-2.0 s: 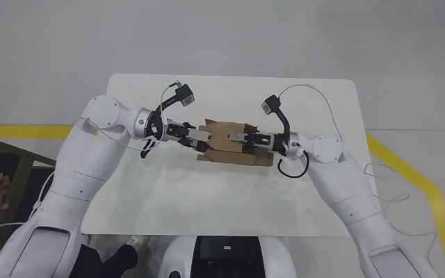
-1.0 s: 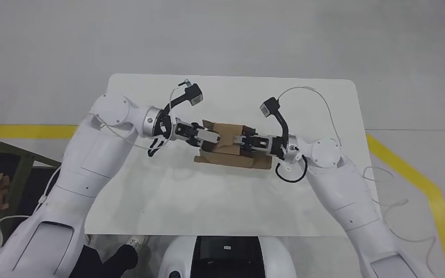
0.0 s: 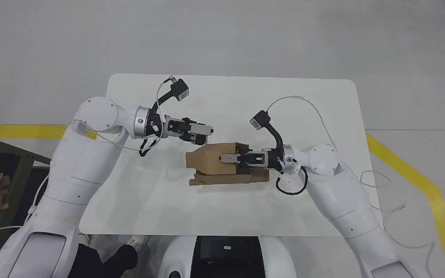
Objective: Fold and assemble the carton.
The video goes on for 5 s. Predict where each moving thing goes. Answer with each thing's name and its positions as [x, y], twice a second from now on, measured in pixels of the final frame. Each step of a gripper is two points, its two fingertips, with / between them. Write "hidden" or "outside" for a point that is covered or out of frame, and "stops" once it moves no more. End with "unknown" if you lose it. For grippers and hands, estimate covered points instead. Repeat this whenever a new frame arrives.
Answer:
brown cardboard carton: [224, 163] [219, 167] [225, 155] [230, 141] [236, 129] [233, 127] [230, 124] [230, 121] [230, 123] [237, 132] [244, 136]
robot's left gripper: [207, 136]/[212, 131] [209, 139]/[214, 134] [207, 137]/[210, 132] [209, 140]/[213, 136] [211, 142]/[215, 139] [214, 145]/[219, 143] [216, 146]/[220, 144] [215, 145]/[219, 142] [215, 146]/[219, 143] [203, 137]/[204, 132] [195, 134]/[193, 127]
robot's right gripper: [220, 158]/[220, 158] [214, 163]/[214, 163] [222, 148]/[222, 148] [229, 132]/[229, 132] [236, 118]/[236, 119] [231, 117]/[231, 117] [229, 116]/[229, 117] [224, 123]/[224, 123] [225, 122]/[225, 122] [236, 123]/[236, 123] [244, 129]/[244, 129]

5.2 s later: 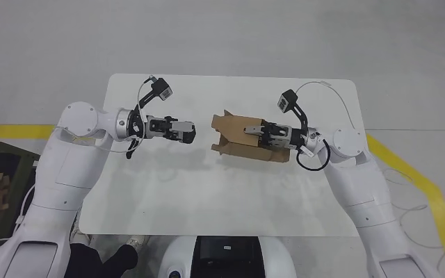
brown cardboard carton: [246, 136] [246, 136] [246, 136] [246, 136] [246, 136] [246, 136] [246, 136] [245, 137] [243, 139] [240, 141] [237, 145]
robot's left gripper: [196, 134]/[193, 127] [187, 120]/[186, 130] [191, 123]/[191, 142] [187, 122]/[186, 136] [187, 122]/[192, 147] [181, 115]/[193, 153] [185, 120]/[196, 167] [186, 120]/[196, 168] [196, 135]/[205, 178] [213, 145]/[215, 191] [217, 142]/[217, 191]
robot's right gripper: [244, 129]/[244, 129] [244, 129]/[244, 129] [244, 129]/[244, 129] [244, 129]/[244, 129] [244, 129]/[244, 129] [244, 129]/[244, 129] [244, 129]/[244, 129] [244, 129]/[244, 129] [241, 133]/[241, 133] [238, 134]/[238, 134] [234, 140]/[234, 140]

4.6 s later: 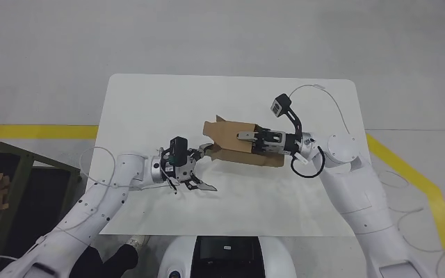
brown cardboard carton: [239, 142] [236, 145] [234, 149] [235, 150] [236, 152] [236, 152] [236, 154] stops
robot's left gripper: [214, 145]/[216, 191] [217, 142]/[217, 190] [217, 139]/[216, 188] [215, 140]/[214, 190] [216, 143]/[214, 188] [220, 150]/[217, 181] [218, 151]/[215, 180] [218, 153]/[216, 176] [218, 156]/[217, 167] [222, 161]/[221, 168] [220, 153]/[219, 171]
robot's right gripper: [237, 135]/[237, 135] [233, 142]/[233, 142] [231, 146]/[231, 146] [232, 146]/[232, 146] [232, 148]/[232, 149] [232, 150]/[232, 150] [233, 151]/[233, 151] stops

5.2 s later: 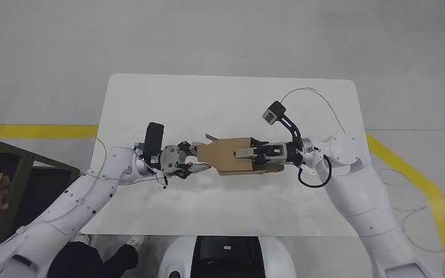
brown cardboard carton: [237, 156] [234, 161] [230, 167] [229, 167] [228, 167] [227, 169] [229, 165] [234, 159] [232, 160] stops
robot's left gripper: [211, 145]/[210, 169] [178, 118]/[185, 162] [180, 106]/[192, 149] [191, 114]/[198, 157] [204, 122]/[209, 167] [206, 120]/[210, 166] [204, 120]/[208, 167] [198, 125]/[202, 176] [202, 122]/[208, 172] [207, 121]/[214, 172] [185, 119]/[193, 170]
robot's right gripper: [234, 153]/[234, 154] [231, 159]/[231, 159] [225, 168]/[225, 168] [224, 165]/[224, 166] [224, 166]/[224, 166] [222, 169]/[222, 169] [224, 166]/[224, 166] [231, 155]/[231, 155] [226, 160]/[226, 160] [225, 160]/[225, 160] [231, 149]/[231, 150]

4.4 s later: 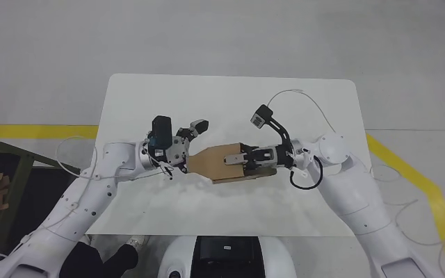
robot's left gripper: [207, 121]/[214, 172] [192, 120]/[200, 171] [177, 112]/[190, 163] [179, 113]/[194, 159] [185, 118]/[198, 164] [192, 120]/[203, 166] [200, 121]/[210, 168] [202, 120]/[211, 167] [194, 125]/[203, 173] [204, 137]/[210, 181] [211, 138]/[215, 181]
robot's right gripper: [224, 161]/[224, 161] [230, 149]/[230, 149] [222, 158]/[222, 158] [222, 159]/[223, 159] [223, 160]/[223, 160] [222, 162]/[222, 163] [220, 165]/[220, 165] [218, 165]/[218, 165] [224, 153]/[224, 153] [222, 152]/[222, 152] [218, 157]/[218, 157]

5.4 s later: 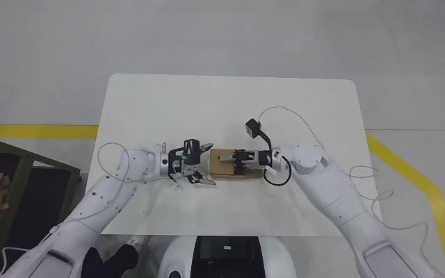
robot's left gripper: [212, 144]/[215, 185] [213, 147]/[215, 188] [214, 147]/[216, 188] [214, 148]/[215, 188] [212, 146]/[214, 187] [212, 142]/[217, 183] [216, 140]/[223, 180] [218, 140]/[225, 180] [220, 144]/[225, 184] stops
robot's right gripper: [219, 157]/[221, 161] [228, 149]/[229, 165] [225, 145]/[221, 163] [220, 144]/[218, 164] [225, 142]/[223, 162] [234, 142]/[235, 159] [247, 155]/[251, 168] [240, 168]/[246, 178] [234, 167]/[239, 172] [237, 160]/[243, 165] [236, 149]/[242, 157]

